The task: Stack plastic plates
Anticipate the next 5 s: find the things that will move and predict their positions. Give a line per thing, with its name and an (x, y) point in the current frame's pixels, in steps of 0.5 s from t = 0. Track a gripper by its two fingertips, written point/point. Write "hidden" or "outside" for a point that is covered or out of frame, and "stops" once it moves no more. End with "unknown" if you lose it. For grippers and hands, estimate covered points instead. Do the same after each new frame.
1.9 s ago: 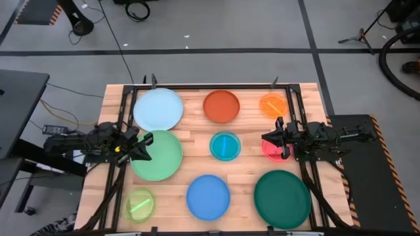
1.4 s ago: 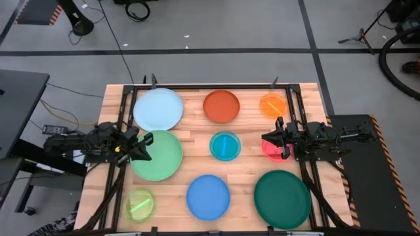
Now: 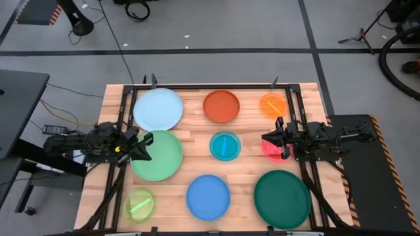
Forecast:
robot's left gripper: (151, 159)/(151, 159) (151, 159)/(151, 159) (151, 159)/(151, 159) (151, 159)/(151, 159) (151, 159)/(151, 159) (151, 159)/(151, 159) (150, 153)/(149, 153) (156, 147)/(156, 147) (185, 156)/(185, 158) (187, 168)/(186, 175) (174, 186)/(175, 193)

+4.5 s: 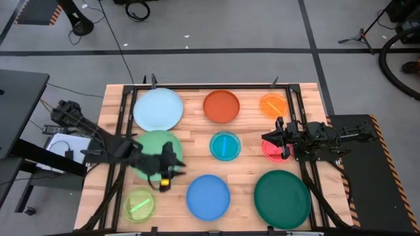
light green plate: (156, 155) (156, 155) (156, 155) (156, 155) (156, 155) (157, 155) (161, 151) (179, 144) (201, 140) (204, 137) (205, 137)
robot's left gripper: (187, 168)/(186, 175) (174, 186)/(175, 193) (156, 182)/(158, 189) (159, 172)/(162, 181) (160, 171)/(163, 181) (161, 172)/(161, 180) (162, 174)/(162, 175) (173, 170)/(173, 171) (192, 161)/(192, 162) stops
robot's right gripper: (262, 137)/(262, 136) (262, 137)/(262, 136) (262, 137)/(262, 136) (262, 137)/(262, 136) (262, 137)/(262, 136) (262, 137)/(262, 136) (262, 137)/(262, 136) (268, 131)/(267, 130) (261, 134)/(260, 132) (233, 156)/(230, 145) (223, 156)/(219, 147)

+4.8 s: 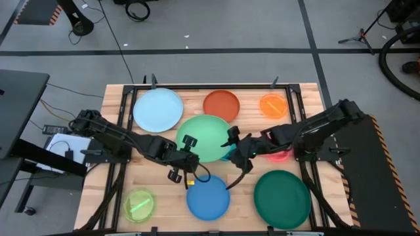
light green plate: (205, 138) (205, 136) (227, 130) (250, 153) (269, 180) (282, 196) stops
robot's left gripper: (194, 159)/(194, 160) (195, 156)/(195, 157) (193, 146)/(192, 153) (174, 127)/(176, 139) (174, 128)/(176, 138) (176, 126)/(179, 137) (174, 125)/(177, 136) (176, 131)/(178, 143) (176, 146)/(177, 157) (181, 137)/(182, 149) (181, 137)/(182, 149)
robot's right gripper: (225, 158)/(221, 147) (222, 154)/(220, 149) (232, 150)/(232, 149) (250, 169)/(250, 168) (262, 211)/(263, 210) (272, 218)/(273, 216) (269, 223)/(274, 211) (233, 169)/(234, 157) (232, 132)/(231, 122) (232, 121)/(230, 114) (227, 119)/(227, 119)

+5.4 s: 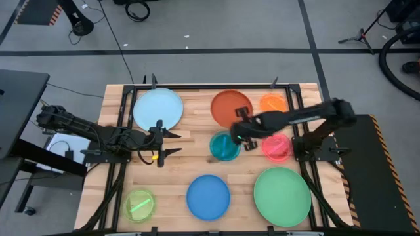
red-brown plate: (232, 109) (258, 142) (278, 169) (278, 180) (278, 190) (280, 196) stops
blue plate: (208, 197) (208, 197) (208, 197) (208, 197) (208, 197) (208, 197) (208, 197) (208, 197) (208, 197) (219, 191) (256, 189)
robot's right gripper: (237, 128)/(237, 127) (267, 162)/(266, 162) (292, 198)/(292, 198) (303, 217)/(303, 217) (286, 217)/(286, 217) (287, 223)/(287, 217) (255, 223)/(252, 213) (232, 226)/(226, 218) (226, 211)/(221, 204) (225, 207)/(225, 207) (258, 211)/(258, 210)

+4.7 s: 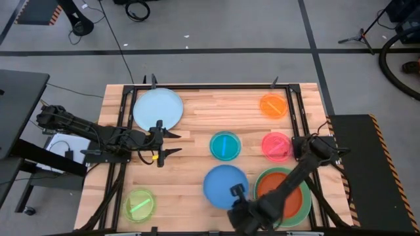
light green plate: (282, 197) (282, 197) (282, 197) (282, 197) (282, 198) (283, 199) (283, 200) (282, 197) (281, 195) (265, 188) (236, 163)
blue plate: (226, 187) (276, 190) (280, 192) (280, 193) (280, 194) (280, 195) (280, 195) (280, 192) (279, 189) (263, 182) (234, 156)
dark green plate: (282, 199) (282, 199) (282, 199) (282, 199) (282, 200) (283, 200) (283, 201) (282, 197) (281, 195) (265, 189) (236, 163)
robot's left gripper: (181, 137)/(182, 149) (181, 137)/(182, 149) (181, 137)/(182, 149) (181, 137)/(182, 149) (181, 137)/(182, 149) (181, 137)/(182, 149) (181, 136)/(182, 148) (181, 136)/(182, 148) (181, 136)/(183, 147) (183, 148)/(183, 159) (185, 169)/(184, 182)
robot's right gripper: (233, 207)/(233, 207) (274, 213)/(274, 212) (279, 213)/(279, 212) (284, 234)/(286, 223) outside/(291, 228) (292, 230)/(292, 221) (289, 231)/(289, 227) (288, 226)/(287, 221) (287, 226)/(286, 224) (270, 218)/(270, 217) (244, 191)/(243, 190)

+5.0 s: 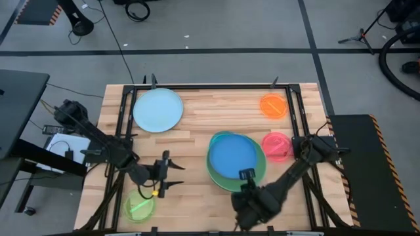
light green plate: (236, 163) (229, 154) (224, 149) (219, 146) (217, 143) (218, 141) (219, 140) (214, 141) (210, 140) (216, 135) (215, 132)
blue plate: (234, 156) (227, 146) (223, 141) (219, 137) (218, 135) (221, 133) (223, 131) (221, 130) (217, 132) (222, 130) (219, 127)
dark green plate: (236, 163) (229, 154) (224, 150) (219, 146) (217, 144) (218, 142) (219, 141) (214, 141) (210, 141) (216, 135) (215, 133)
robot's left gripper: (185, 169)/(184, 182) (192, 159)/(191, 170) (194, 155)/(192, 163) (195, 148)/(193, 158) (198, 140)/(197, 150) (202, 135)/(200, 145) (204, 136)/(202, 144) (205, 136)/(203, 145) (199, 146)/(199, 155) (196, 147)/(196, 158) (201, 141)/(199, 153)
robot's right gripper: (244, 191)/(243, 190) (232, 180)/(232, 179) (228, 173)/(228, 172) (223, 171)/(223, 170) (218, 170)/(218, 168) (217, 169)/(217, 168) (215, 169)/(215, 167) (212, 170)/(212, 169) (214, 167)/(214, 166) (223, 162)/(223, 161) (228, 157)/(227, 156)

